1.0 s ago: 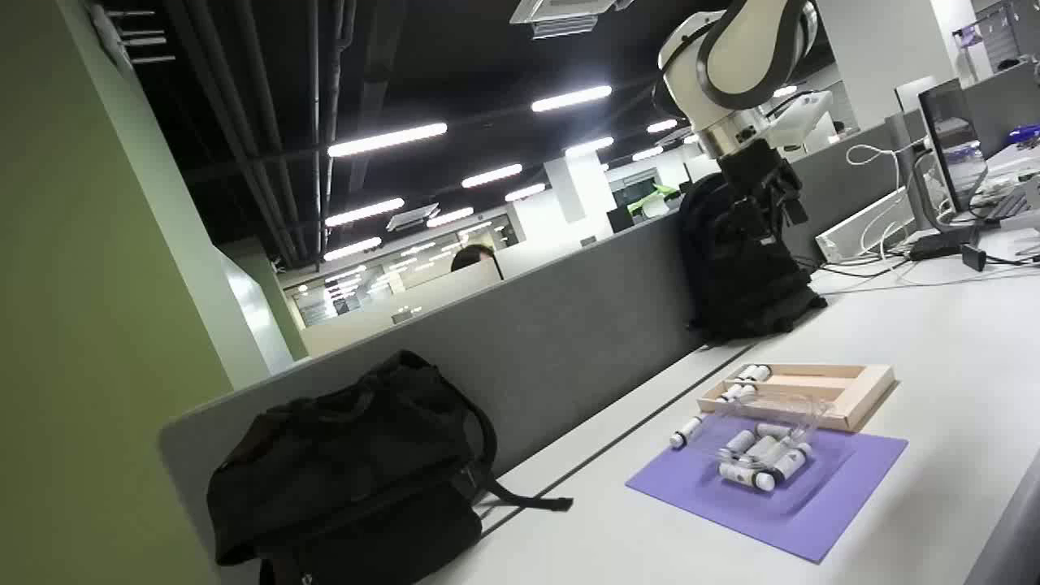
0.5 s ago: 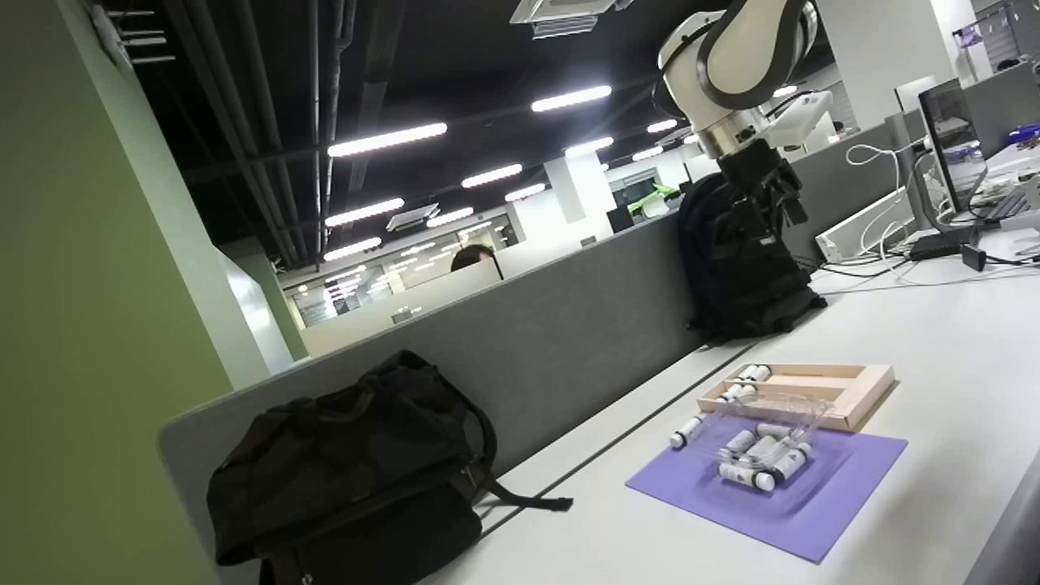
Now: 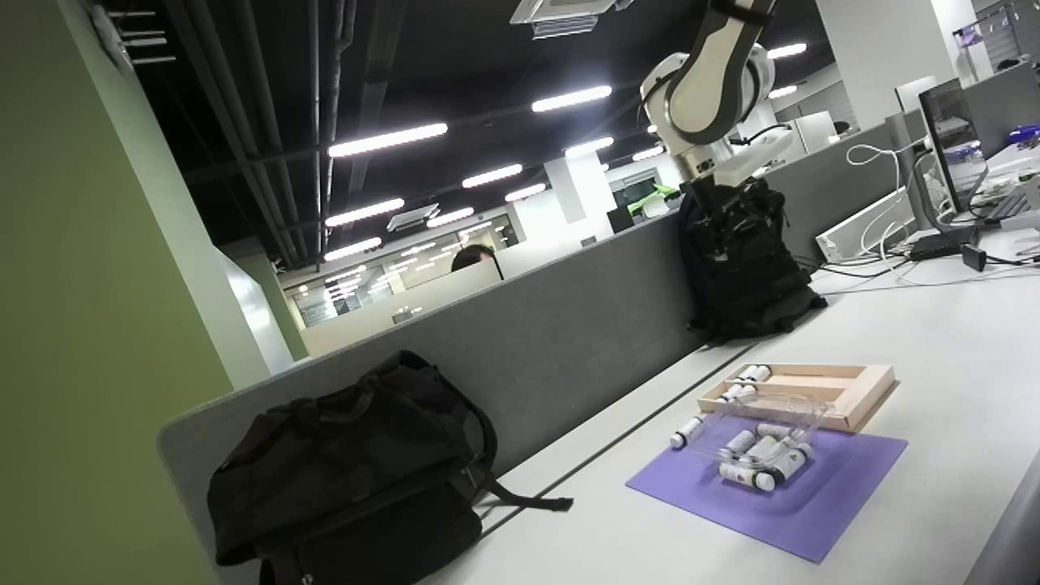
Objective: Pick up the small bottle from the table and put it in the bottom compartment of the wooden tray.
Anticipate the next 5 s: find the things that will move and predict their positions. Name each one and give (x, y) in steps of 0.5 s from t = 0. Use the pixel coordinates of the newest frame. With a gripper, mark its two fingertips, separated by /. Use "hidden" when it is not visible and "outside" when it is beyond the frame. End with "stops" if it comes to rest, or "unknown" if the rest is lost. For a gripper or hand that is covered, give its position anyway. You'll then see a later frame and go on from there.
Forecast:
small white bottle: (689, 431) (689, 431) (689, 431) (689, 431) (689, 431) (689, 431) (689, 431) (689, 431) (691, 422) (694, 407) (697, 391)
robot gripper: (720, 260)/(757, 240) (688, 321)/(728, 306) (669, 324)/(711, 310) (651, 330)/(694, 318) (633, 351)/(677, 342) (615, 372)/(659, 366) (632, 394)/(672, 387) (665, 417)/(700, 407) (683, 421)/(712, 411) (686, 408)/(709, 401) (689, 395)/(706, 391)

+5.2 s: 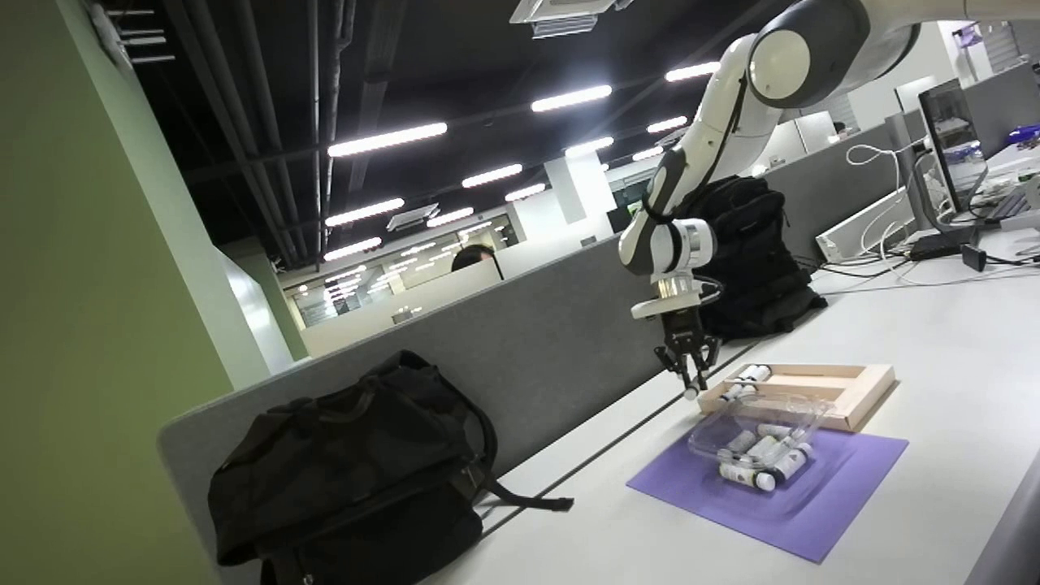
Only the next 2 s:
small white bottle: (699, 385) (719, 374) (738, 364) (752, 374) (764, 387)
robot gripper: (691, 390)/(705, 387) (712, 379)/(727, 376) (733, 369)/(748, 365) (746, 378)/(761, 375) (757, 390)/(773, 387)

